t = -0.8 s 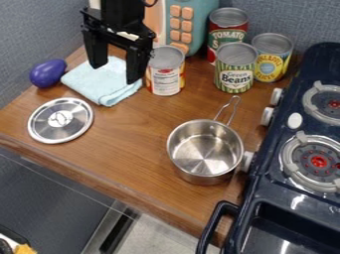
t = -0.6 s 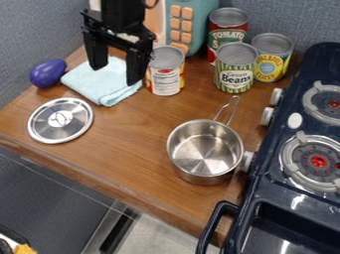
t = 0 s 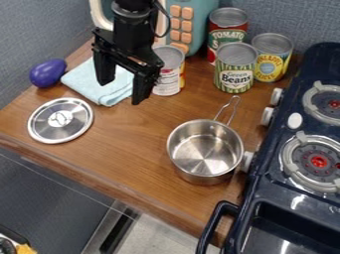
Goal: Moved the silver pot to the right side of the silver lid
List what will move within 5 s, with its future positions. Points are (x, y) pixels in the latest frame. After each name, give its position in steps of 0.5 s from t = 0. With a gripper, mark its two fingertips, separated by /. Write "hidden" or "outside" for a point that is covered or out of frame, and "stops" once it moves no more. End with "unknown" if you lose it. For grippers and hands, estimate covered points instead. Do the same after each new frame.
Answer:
silver pot: (205, 150) (205, 150) (205, 150) (204, 149) (200, 149) (196, 148) (192, 147) (174, 123) (159, 110) (152, 110) (144, 111)
black robot gripper: (106, 83)/(139, 102) (112, 100)/(146, 117) (126, 108)/(158, 126) (151, 110)/(185, 128) (152, 119)/(177, 133) (153, 129)/(170, 137) (154, 138)/(162, 142) (137, 114)/(144, 117) (125, 103)/(132, 105) (122, 112)/(129, 113) (118, 120)/(125, 121)

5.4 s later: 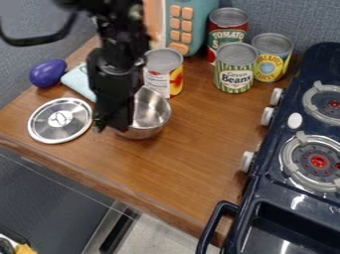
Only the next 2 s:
silver pot: (138, 111) (130, 116) (128, 118) stops
black robot gripper: (116, 127)/(123, 128) (108, 137)/(117, 131) (105, 140)/(124, 125) (106, 123)/(138, 107) (108, 94)/(150, 89)

